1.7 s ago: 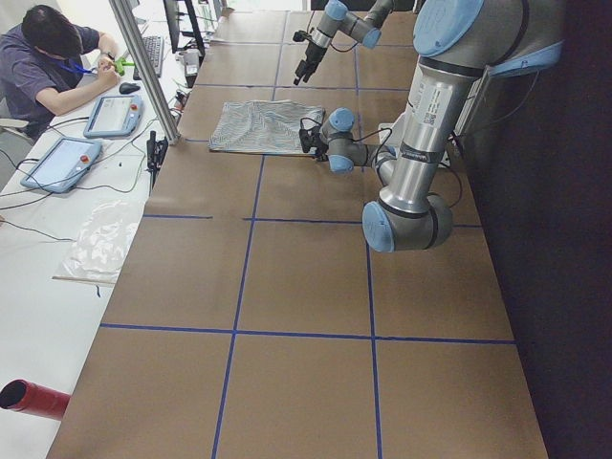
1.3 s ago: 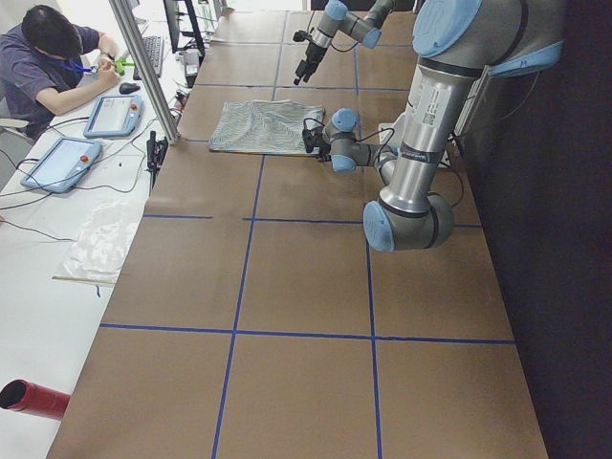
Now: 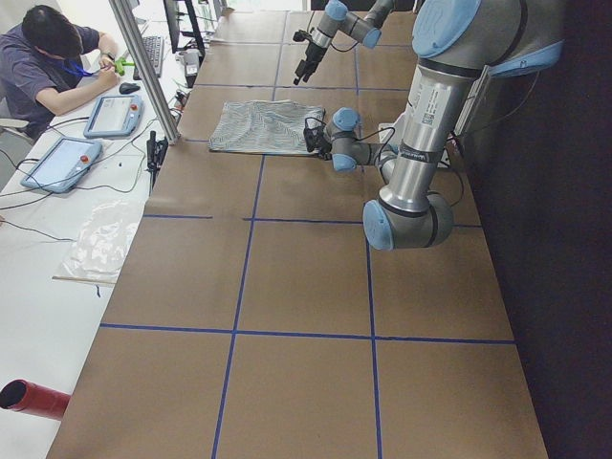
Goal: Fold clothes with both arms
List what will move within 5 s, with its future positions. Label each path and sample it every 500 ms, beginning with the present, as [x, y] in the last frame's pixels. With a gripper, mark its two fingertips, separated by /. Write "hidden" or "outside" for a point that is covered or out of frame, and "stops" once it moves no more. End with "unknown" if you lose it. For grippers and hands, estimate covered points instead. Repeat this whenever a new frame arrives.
robot's left gripper: [319, 155]/[317, 147] [318, 151]/[318, 151] [318, 151]/[318, 151] [314, 148]/[314, 148] stops
robot's right gripper: [295, 85]/[304, 83] [295, 85]/[304, 83] [297, 89]/[307, 87] [304, 99]/[313, 95] [305, 106]/[313, 101] [308, 110]/[317, 104] [312, 113]/[320, 107] [312, 119]/[320, 112] [313, 119]/[320, 113] [315, 117]/[317, 116] [315, 115]/[315, 115]

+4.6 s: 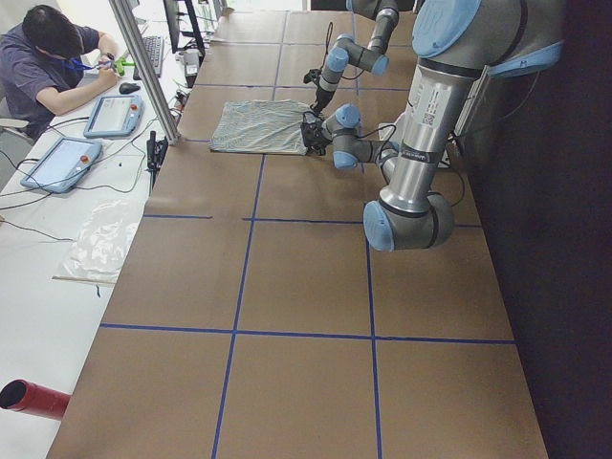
striped shirt: [268, 127] [276, 126] [284, 125] [297, 127] [307, 129] [306, 130] stops
robot's left gripper: [310, 147]/[310, 146] [311, 144]/[311, 143] [321, 124]/[321, 124] [341, 102]/[341, 102] [326, 105]/[325, 105] [298, 109]/[298, 109] [286, 120]/[286, 119] [282, 131]/[282, 131] [279, 136]/[278, 136] [272, 137]/[272, 136] [260, 148]/[262, 134]
robot's right gripper: [316, 117]/[316, 116] [315, 114]/[315, 113] [323, 94]/[324, 94] [343, 76]/[343, 76] [340, 84]/[341, 84] [330, 95]/[331, 94] [311, 103]/[311, 103] [298, 110]/[299, 109] [296, 110]/[296, 110] [290, 109]/[296, 105] [287, 106]/[296, 97]

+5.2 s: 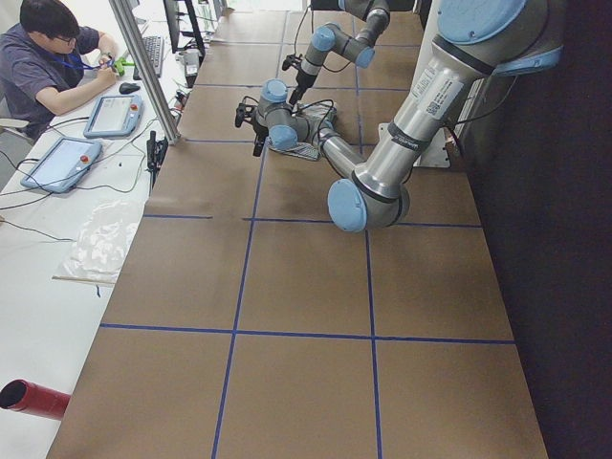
robot's left gripper: [256, 155]/[260, 136] [255, 159]/[259, 140] [255, 159]/[260, 140] [256, 159]/[260, 140] [256, 159]/[260, 139] [256, 157]/[261, 138] [264, 161]/[270, 141] [266, 188]/[277, 169] [258, 239]/[270, 218] [252, 294]/[265, 266] [264, 327]/[273, 294]
robot's right gripper: [290, 110]/[298, 100] [295, 129]/[301, 117] [293, 135]/[300, 123] [279, 130]/[287, 118] [255, 122]/[263, 109] [252, 116]/[260, 104] [262, 90]/[266, 78] [281, 53]/[279, 42] [305, 29]/[305, 19] [316, 16]/[315, 8] [324, 10]/[323, 2]

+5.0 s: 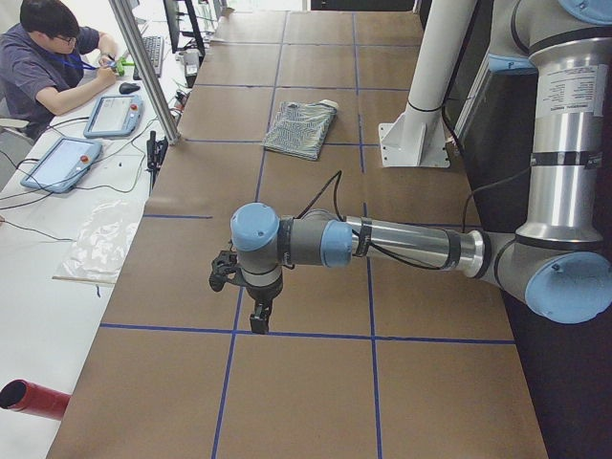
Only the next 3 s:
robot's left gripper: [264, 328]/[274, 294] [264, 329]/[274, 295] [276, 343]/[283, 307] [275, 337]/[284, 302] [266, 333]/[278, 299] stops
robot's right gripper: [324, 10]/[324, 2] [322, 9]/[322, 0] [313, 8]/outside stops

